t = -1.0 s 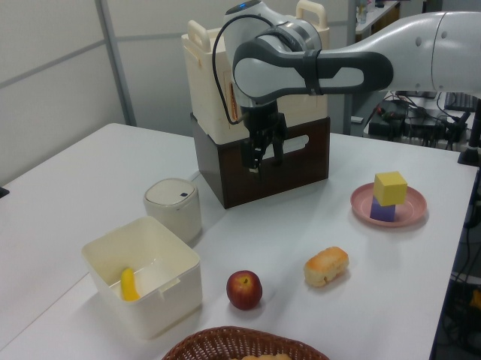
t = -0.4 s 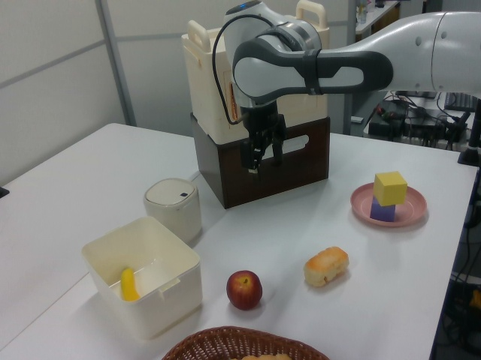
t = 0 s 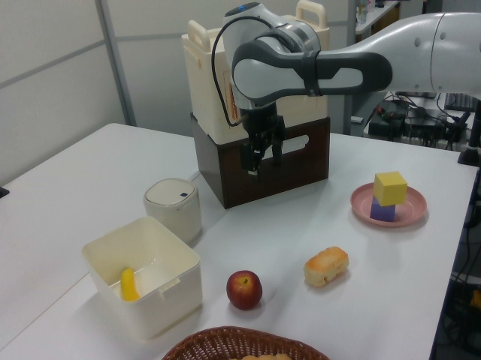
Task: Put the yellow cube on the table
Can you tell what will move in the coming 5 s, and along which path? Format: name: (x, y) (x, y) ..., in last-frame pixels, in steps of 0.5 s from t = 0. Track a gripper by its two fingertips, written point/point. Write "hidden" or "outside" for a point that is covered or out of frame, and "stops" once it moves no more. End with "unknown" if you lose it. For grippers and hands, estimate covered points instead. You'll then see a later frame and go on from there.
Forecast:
gripper: (278, 161)/(258, 181) (276, 165)/(258, 185) (277, 173)/(263, 194) (280, 174)/(267, 195) (315, 144)/(305, 165) (364, 138)/(359, 155) (392, 149)/(391, 163) (394, 165)/(394, 179) (390, 172)/(391, 187) (392, 176)/(393, 186) (386, 174)/(387, 183)

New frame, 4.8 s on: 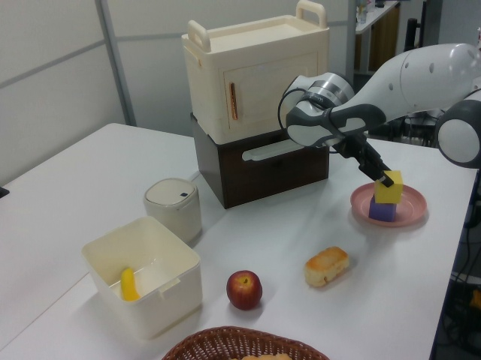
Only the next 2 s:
yellow cube: (389, 187) (366, 185) (327, 205) (275, 249) (260, 266)
gripper: (390, 175)/(391, 184) (370, 171)/(372, 181) (332, 190)/(331, 203) (292, 209)/(285, 227) (281, 187)/(272, 209)

